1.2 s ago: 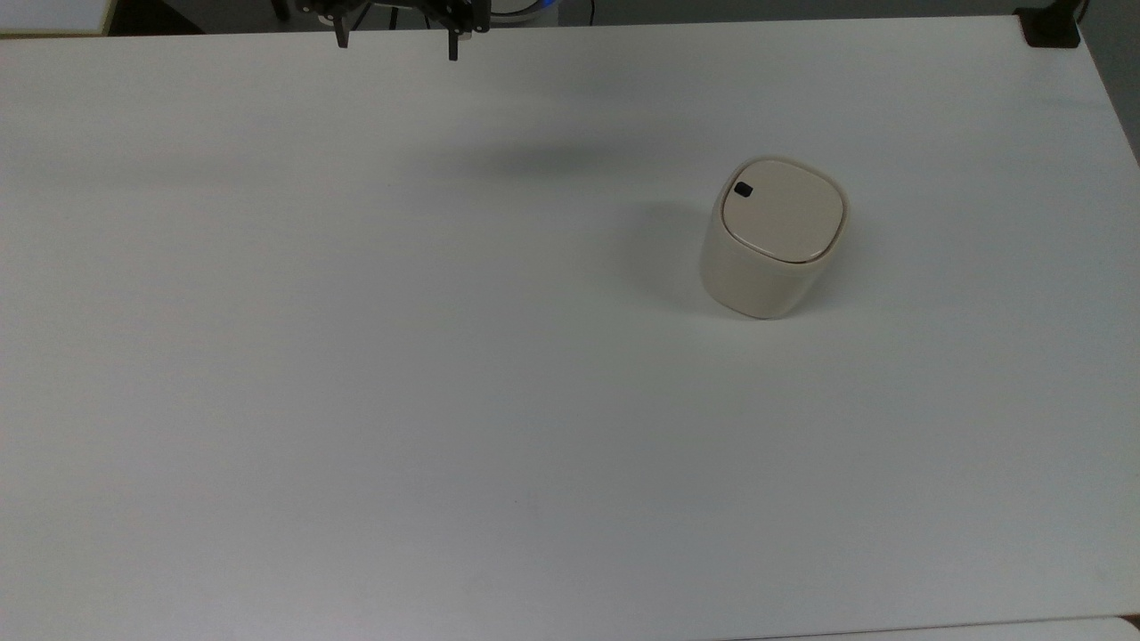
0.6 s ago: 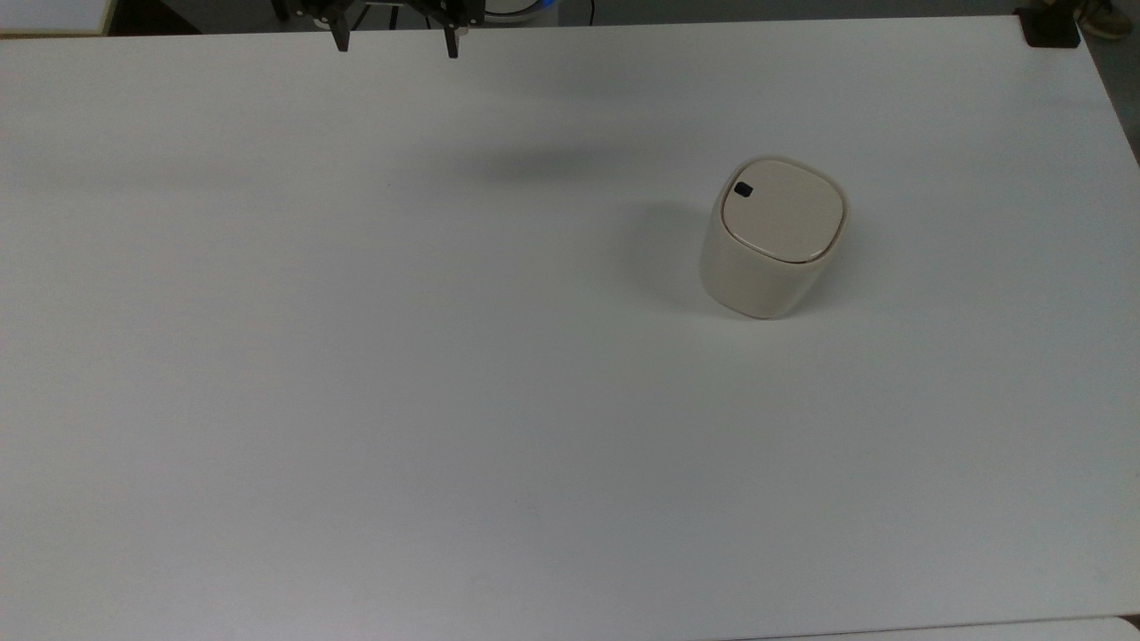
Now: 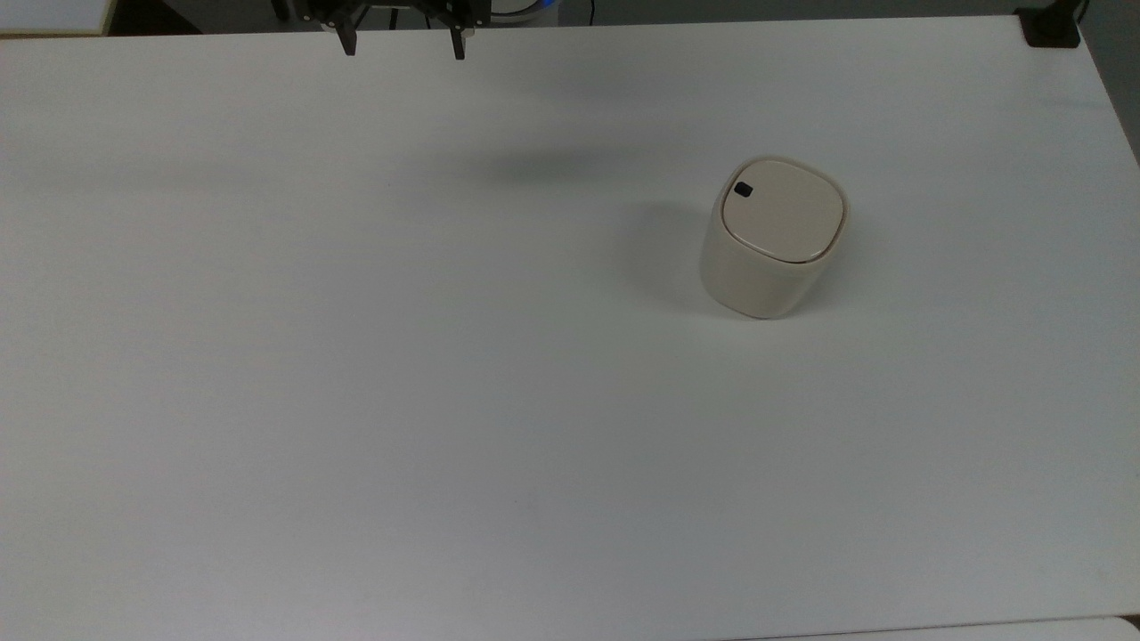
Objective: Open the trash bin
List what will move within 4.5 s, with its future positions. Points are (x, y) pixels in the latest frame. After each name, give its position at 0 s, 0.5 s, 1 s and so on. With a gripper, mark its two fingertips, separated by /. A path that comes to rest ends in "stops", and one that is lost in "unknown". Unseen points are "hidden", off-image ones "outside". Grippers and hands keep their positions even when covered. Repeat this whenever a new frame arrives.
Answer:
gripper: (359, 51)/(458, 55) (384, 63)/(455, 65) (447, 89)/(448, 89) (552, 148)/(553, 147) (730, 115)/(731, 115) (750, 163)/(751, 163) (766, 185)/(767, 185) (778, 208)/(779, 208) (716, 188)/(716, 187) (491, 130)/(546, 121)

